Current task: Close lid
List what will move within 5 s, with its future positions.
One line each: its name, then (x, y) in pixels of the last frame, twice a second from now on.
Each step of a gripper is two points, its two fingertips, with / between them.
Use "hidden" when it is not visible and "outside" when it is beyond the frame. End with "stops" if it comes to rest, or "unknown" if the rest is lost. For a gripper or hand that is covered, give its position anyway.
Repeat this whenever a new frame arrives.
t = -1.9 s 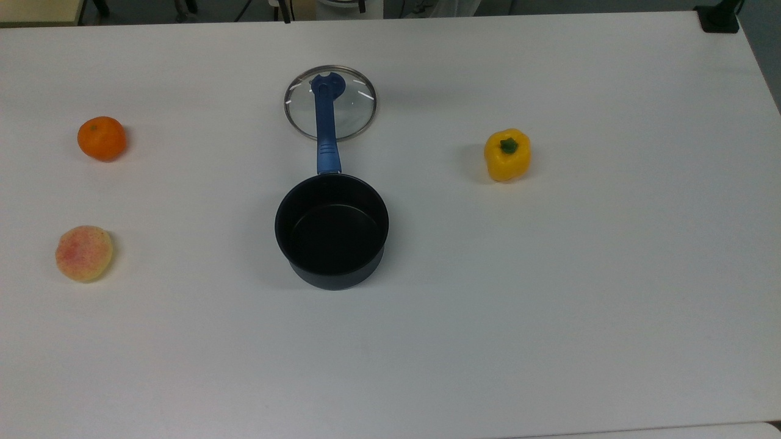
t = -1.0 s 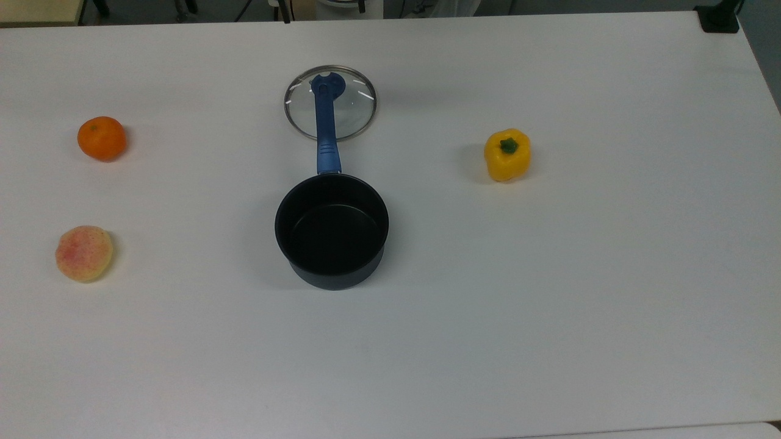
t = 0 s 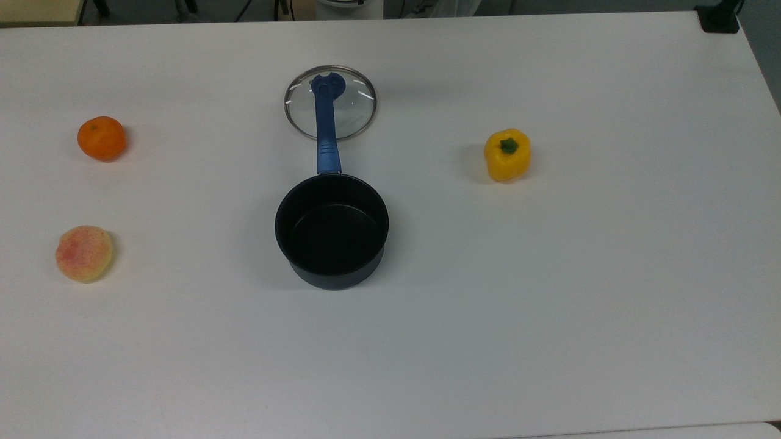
glass lid with blue knob: (331, 102) (331, 102) (331, 102) (331, 102) (331, 102) (331, 102) (331, 102) (331, 102) (334, 101) (343, 81) (360, 53)
gripper: (288, 10)/(356, 1) (289, 13)/(354, 4) (295, 7)/outside outside (299, 6)/outside (302, 62)/(352, 56) (304, 83)/(354, 80) (309, 94)/(357, 91) (317, 97)/(350, 95) (322, 78)/(354, 75) (341, 48)/(372, 44)

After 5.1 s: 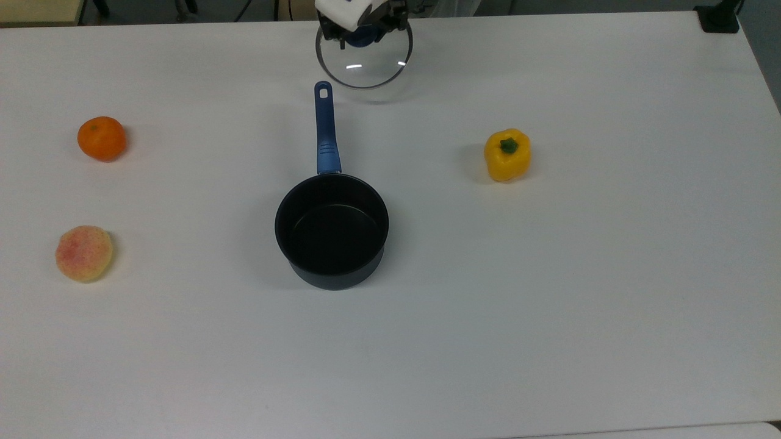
glass lid with blue knob: (364, 48) (392, 19) (395, 47) (357, 128) (334, 186) (336, 207) (339, 218) (335, 221) (327, 221) stops
gripper: (344, 44)/(376, 40) (369, 15)/(406, 9) (367, 43)/(407, 37) (311, 118)/(352, 116) (308, 188)/(347, 185) (315, 205)/(353, 200) (318, 217)/(356, 213) (311, 220)/(349, 216) (303, 222)/(340, 218) (292, 215)/(352, 212) (294, 120)/(360, 128)

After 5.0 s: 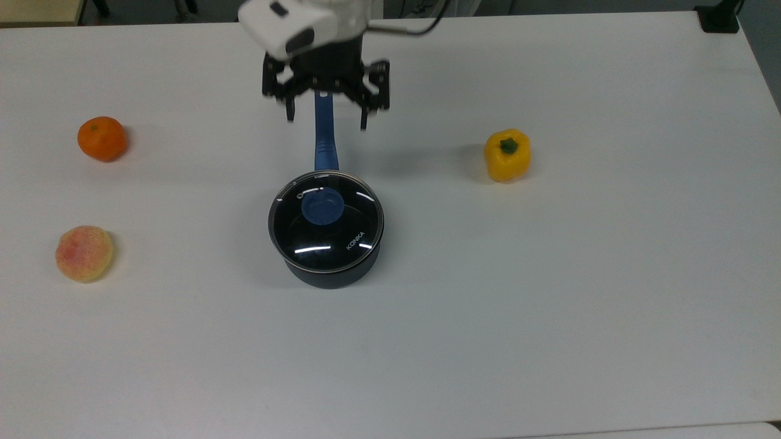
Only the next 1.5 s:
gripper: (294, 117)/(360, 124) (288, 13)/(359, 19) outside (287, 15)/(357, 8)

